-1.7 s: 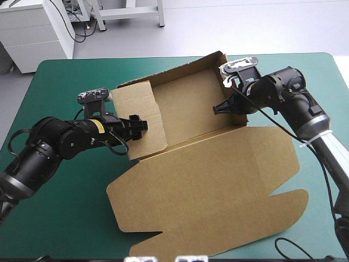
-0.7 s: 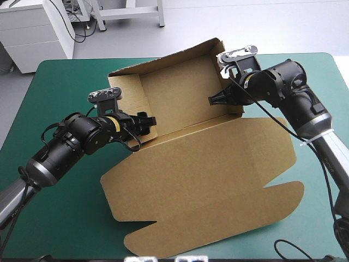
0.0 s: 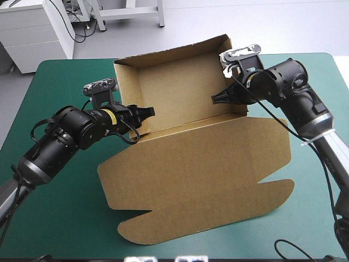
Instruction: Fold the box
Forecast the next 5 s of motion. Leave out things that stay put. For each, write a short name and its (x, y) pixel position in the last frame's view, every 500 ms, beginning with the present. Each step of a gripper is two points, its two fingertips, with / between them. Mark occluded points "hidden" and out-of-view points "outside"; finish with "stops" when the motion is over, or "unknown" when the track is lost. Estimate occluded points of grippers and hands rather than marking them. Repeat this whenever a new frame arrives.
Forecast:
brown cardboard box: (193, 143) (191, 152) (190, 162) (188, 169) (186, 174) (189, 171) (188, 165) (187, 156) (186, 142) (186, 139) (186, 139)
left gripper: (130, 108)/(135, 107) (133, 111)/(138, 111) (135, 115)/(141, 115) (136, 123)/(142, 125) (136, 130)/(144, 133) (134, 123)/(154, 127) (128, 107)/(155, 112) (122, 96)/(148, 102) (115, 88)/(140, 93) (77, 72)/(103, 78) (32, 89)/(61, 92)
right gripper: (228, 91)/(233, 90) (229, 101)/(234, 100) (229, 111)/(234, 110) (227, 122)/(233, 122) (224, 131)/(232, 129) (215, 128)/(234, 124) (209, 113)/(234, 108) (209, 100)/(234, 96) (212, 95)/(237, 91) (218, 93)/(241, 89) (220, 92)/(243, 89)

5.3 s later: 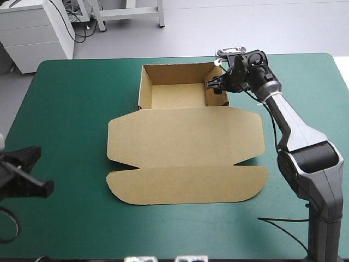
brown cardboard box: (186, 139) (186, 139) (234, 115) (284, 91) (295, 101) (296, 120) (297, 127) stops
left gripper: (7, 153)/(39, 148) (38, 191)/(44, 191) (41, 195)/(46, 196) (44, 198)/(49, 199) (45, 201)/(50, 202) (47, 203)/(52, 204) (48, 204)/(53, 205) (48, 203)/(53, 204) (48, 202)/(53, 204) (48, 201)/(53, 203) (59, 198)/(65, 200)
right gripper: (217, 93)/(240, 90) (218, 105)/(232, 104) (276, 88)/(284, 88) (335, 71)/(338, 72) (342, 70)/(348, 73) (334, 73)/(348, 77) (291, 75)/(310, 76) (225, 78)/(244, 72) (216, 111)/(239, 99) (256, 135)/(292, 121) (281, 168)/(327, 162)

